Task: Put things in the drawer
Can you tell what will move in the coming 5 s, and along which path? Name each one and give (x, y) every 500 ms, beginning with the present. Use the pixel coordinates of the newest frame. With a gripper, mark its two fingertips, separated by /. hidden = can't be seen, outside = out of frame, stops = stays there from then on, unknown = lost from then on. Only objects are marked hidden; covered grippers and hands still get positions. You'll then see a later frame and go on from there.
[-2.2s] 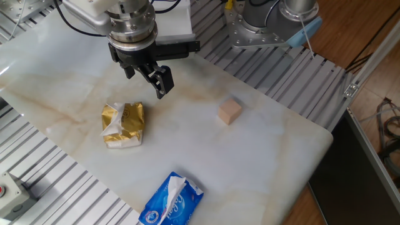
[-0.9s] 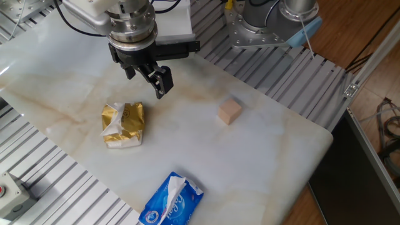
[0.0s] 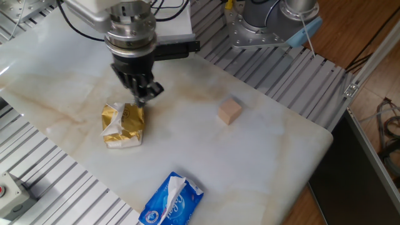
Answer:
gripper: (141, 104)/(141, 104) (164, 113)/(164, 112) (179, 115)/(179, 115) (189, 113)/(189, 113) (190, 113)/(190, 113) (191, 113)/(191, 113) (196, 108)/(195, 108) (200, 108)/(199, 108) (210, 110)/(205, 106) (216, 111)/(207, 104) (221, 110)/(210, 102)

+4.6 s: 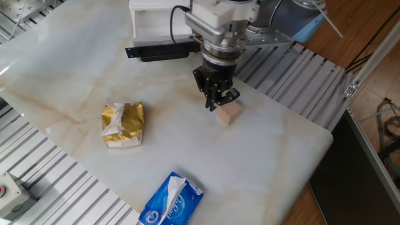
gripper: (216, 111)/(207, 103) (221, 110)/(210, 102) (226, 105)/(216, 97) (233, 98)/(220, 88) (238, 96)/(224, 87) (241, 101)/(225, 90) (243, 104)/(226, 92) (243, 106)/(227, 95) (241, 107)/(225, 96) stops

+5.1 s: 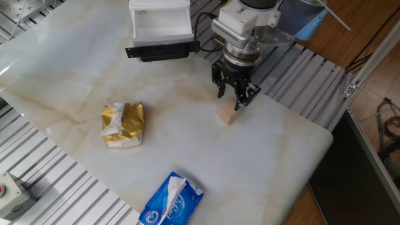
wooden block: (230, 112) (230, 112) (230, 112) (230, 112) (230, 112) (228, 109) (225, 104) (222, 96) (212, 73) (204, 54) (204, 44)
gripper: (238, 108)/(222, 96) (237, 109)/(221, 98) (237, 112)/(222, 100) (238, 113)/(223, 102) (237, 114)/(222, 103) (233, 114)/(223, 106) (226, 108)/(226, 108) (223, 99)/(223, 98) (215, 76)/(214, 76) (206, 55)/(206, 55) (205, 44)/(204, 44)

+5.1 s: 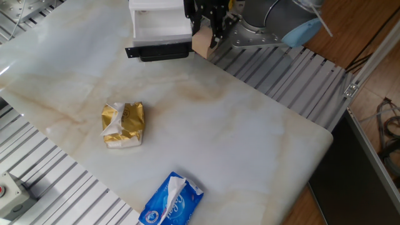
wooden block: (204, 43) (206, 38) (208, 36) (209, 41) (205, 43) (191, 18) (181, 9) (174, 9) (173, 12) (171, 16) (169, 16)
gripper: (205, 42)/(205, 42) (206, 37)/(206, 37) (208, 34)/(207, 34) (210, 39)/(209, 39) (205, 37)/(204, 37) (193, 17)/(192, 16) (183, 7)/(182, 7) (176, 8)/(176, 8) (173, 12)/(172, 12) (173, 16)/(172, 16) (172, 16)/(171, 16)

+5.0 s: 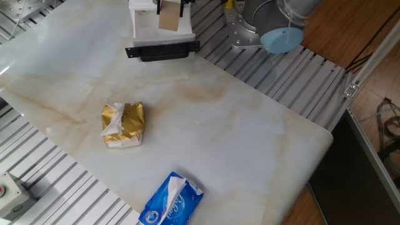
wooden block: (169, 16) (169, 13) (169, 14) (164, 22) (161, 25) (161, 25) (160, 26) (160, 26) stops
gripper: (172, 16)/(171, 16) (170, 13)/(170, 13) (170, 16)/(169, 16) (165, 23)/(165, 23) (163, 25)/(163, 25) (163, 25)/(162, 25) (162, 26)/(162, 26) (161, 26)/(161, 26) (162, 28)/(161, 28) stops

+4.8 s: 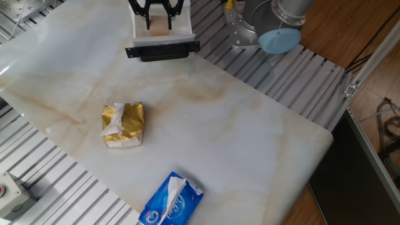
wooden block: (159, 29) (159, 29) (158, 29) (158, 29) (158, 29) (157, 29) (156, 35) (155, 39) stops
gripper: (161, 29)/(161, 29) (163, 29)/(158, 29) (166, 30)/(154, 30) (167, 29)/(153, 29) (168, 29)/(151, 29) (169, 28)/(150, 28) (169, 28)/(149, 28) (167, 27)/(149, 27) (159, 21)/(158, 21) (159, 23)/(158, 23) (157, 35)/(156, 34)

